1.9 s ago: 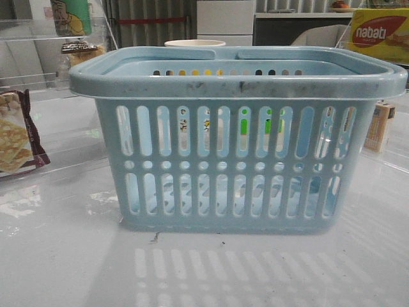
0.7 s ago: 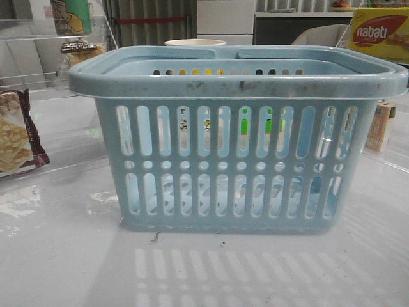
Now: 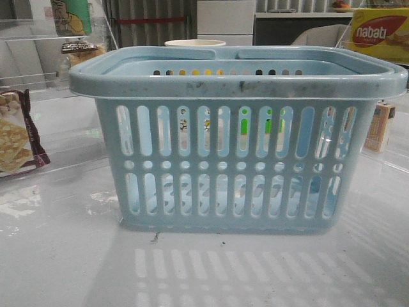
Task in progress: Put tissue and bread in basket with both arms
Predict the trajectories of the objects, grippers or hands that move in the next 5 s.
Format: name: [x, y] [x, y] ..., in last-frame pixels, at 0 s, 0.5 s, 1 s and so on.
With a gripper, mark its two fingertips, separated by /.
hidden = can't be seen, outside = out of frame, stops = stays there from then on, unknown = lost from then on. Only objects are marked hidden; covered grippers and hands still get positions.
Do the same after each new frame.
black tissue pack: hidden hidden hidden hidden hidden hidden hidden hidden [236, 191] [249, 192] [249, 192]

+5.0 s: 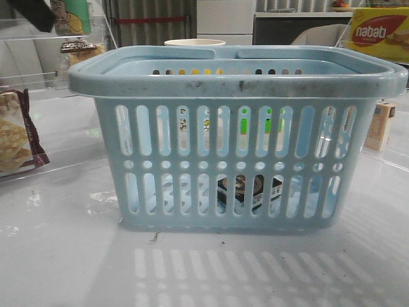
bread in clear wrapper: [82, 61] [82, 61] [82, 61] [79, 59] [92, 20] [172, 43] [194, 163] stops
left gripper: [0, 22]/[49, 30] [34, 39]/[84, 44] [53, 62]/[89, 57] [73, 62]/[83, 58] [65, 9]/[72, 7] outside outside outside outside outside outside

